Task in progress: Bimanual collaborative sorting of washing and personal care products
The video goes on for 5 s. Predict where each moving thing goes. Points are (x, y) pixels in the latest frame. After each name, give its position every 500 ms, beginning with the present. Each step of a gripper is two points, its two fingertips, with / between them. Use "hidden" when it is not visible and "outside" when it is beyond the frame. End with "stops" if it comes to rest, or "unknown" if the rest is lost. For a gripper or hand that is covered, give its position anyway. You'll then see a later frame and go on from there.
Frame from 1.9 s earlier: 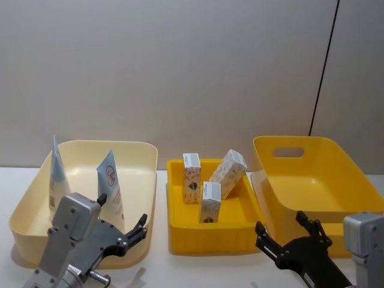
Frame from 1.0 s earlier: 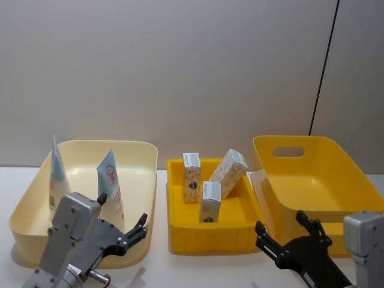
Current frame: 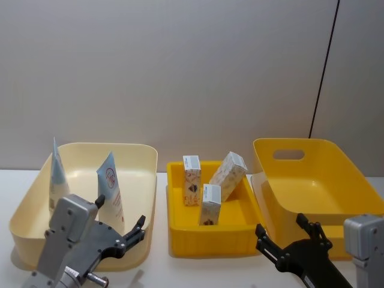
blue and white cleanser tube: (111, 199) (111, 199) (111, 199) (111, 199) (111, 199) (111, 199) (107, 197) (107, 181) (107, 164) (130, 158) (161, 164)
robot's left gripper: (101, 196)/(140, 215) (89, 191)/(129, 207) (88, 187)/(127, 200) (82, 186)/(120, 197) (85, 181)/(122, 191) (93, 178)/(121, 185) (101, 180)/(113, 183) (99, 170)/(109, 173) (106, 143)/(115, 146) (130, 134)/(139, 138) (164, 143)/(172, 148)

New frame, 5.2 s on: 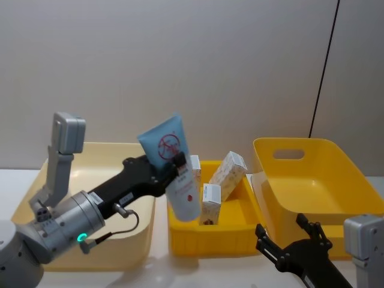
blue and white cleanser tube: (175, 170) (191, 181) (196, 184) (197, 185) (197, 185) (197, 185) (196, 184) (194, 184) (194, 185) (194, 187) (223, 184)
robot's left gripper: (178, 150)/(185, 155) (192, 159)/(199, 164) (197, 161)/(204, 166) (198, 162)/(205, 167) (199, 162)/(206, 167) (198, 162)/(206, 167) (198, 162)/(205, 167) (198, 162)/(205, 167) (198, 161)/(208, 168) (192, 157)/(215, 173) (190, 156)/(216, 174)
robot's right gripper: (258, 227)/(298, 215) (254, 225)/(292, 212) (261, 218)/(298, 205) (247, 221)/(284, 203) (215, 230)/(250, 203) (189, 230)/(224, 199) (176, 228)/(210, 197) (176, 223)/(202, 199) (175, 221)/(199, 200) (178, 220)/(198, 201) (213, 213)/(231, 199)

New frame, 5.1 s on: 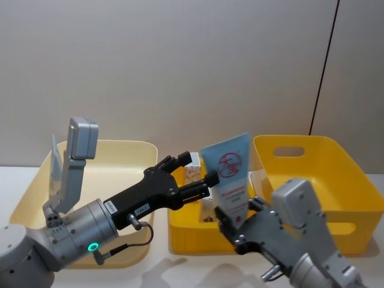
blue and white cleanser tube: (230, 183) (278, 151) (309, 124) (321, 125) (323, 140) (319, 158) (313, 175) (324, 197) (323, 197) (325, 198) (327, 199)
robot's right gripper: (224, 209)/(242, 196) (269, 171)/(289, 160) (294, 138)/(315, 130) (310, 146)/(331, 140) (307, 162)/(328, 157) (302, 170)/(322, 165) (293, 175)/(330, 166) (292, 177)/(331, 166) (294, 167)/(334, 157) (304, 143)/(349, 133) (307, 137)/(353, 127)

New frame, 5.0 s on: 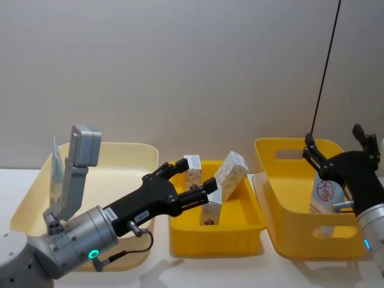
robot's left gripper: (185, 161)/(213, 180) (162, 177)/(194, 197) (138, 188)/(173, 208) (114, 195)/(151, 215) (105, 196)/(144, 217) stops
robot's right gripper: (307, 137)/(353, 127) (280, 183)/(323, 173) (259, 225)/(299, 213) (258, 227)/(298, 215) (248, 225)/(287, 213) (236, 215)/(275, 205) (223, 204)/(262, 195) (208, 198)/(247, 189) (198, 196)/(236, 187) (194, 197)/(231, 189) (194, 201)/(227, 193)

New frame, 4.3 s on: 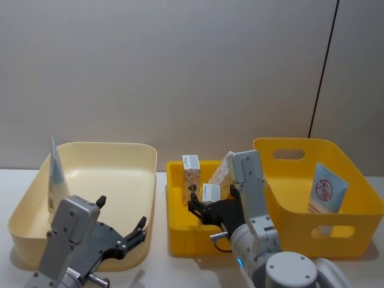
small white patterned carton: (210, 206) (210, 206) (209, 206) (209, 206) (224, 179) (251, 170) (280, 164) (310, 158) (312, 169) (303, 189) (289, 211)
robot's right gripper: (194, 196)/(231, 187) (193, 200)/(230, 191) (197, 200)/(222, 194) (204, 196)/(219, 192) (220, 165)/(236, 163) (260, 141)/(277, 140) (291, 139)/(310, 139) (307, 145)/(326, 145) (308, 157)/(326, 156) (301, 162)/(330, 160) (293, 164)/(337, 162)

